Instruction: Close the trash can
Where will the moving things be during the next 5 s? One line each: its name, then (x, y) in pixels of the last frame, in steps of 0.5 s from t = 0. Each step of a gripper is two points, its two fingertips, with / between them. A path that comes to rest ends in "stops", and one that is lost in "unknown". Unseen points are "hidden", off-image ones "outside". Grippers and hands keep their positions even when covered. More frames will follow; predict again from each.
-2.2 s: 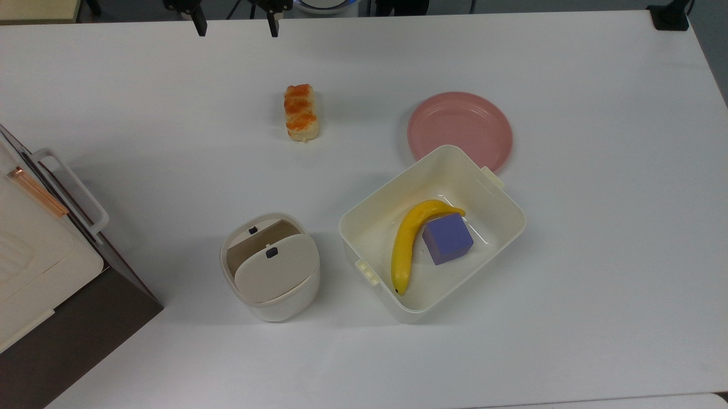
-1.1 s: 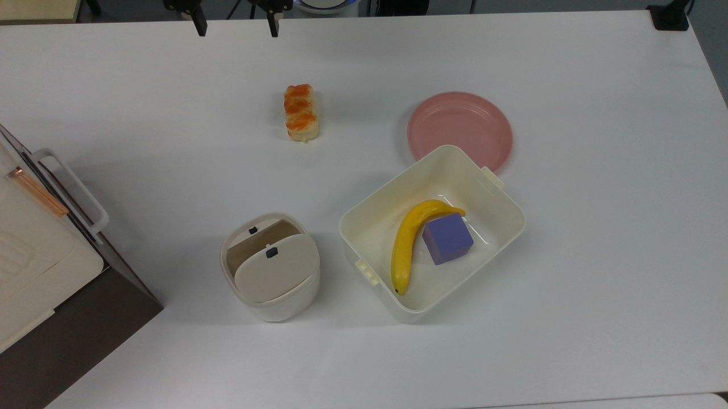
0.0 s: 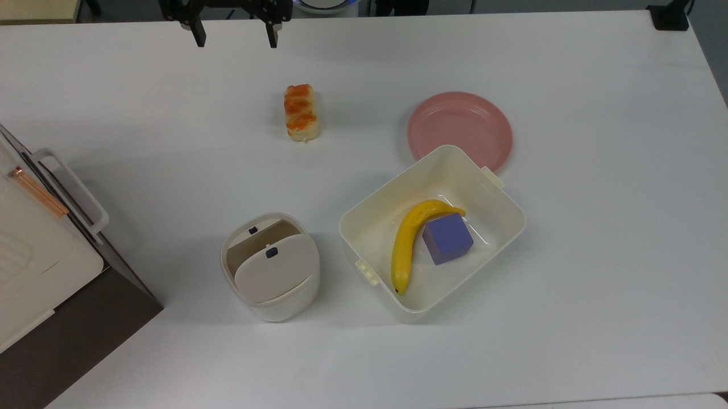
gripper: (207, 43)/(273, 44) (211, 46)/(275, 45) (234, 82)/(249, 82) (243, 161)/(243, 161) (229, 199)/(230, 199) (252, 231)/(252, 231) (286, 266)/(286, 266) (272, 257)/(272, 257) (269, 251)/(270, 251) (252, 240)/(252, 240) (247, 237)/(247, 237)

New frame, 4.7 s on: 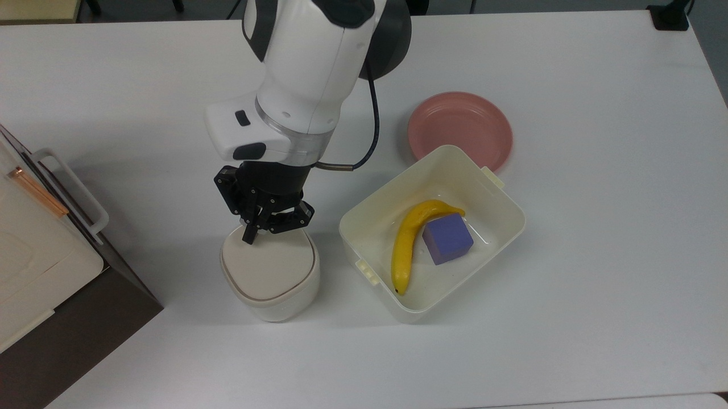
gripper: (249, 238)/(250, 238) (247, 236)/(247, 236) (246, 234)/(247, 235) (246, 232)/(247, 232) (243, 228)/(244, 228) (240, 223)/(240, 223) (209, 192)/(210, 192) (198, 119)/(198, 120) (195, 67)/(205, 67) (183, 61)/(238, 64) (177, 45)/(244, 49)

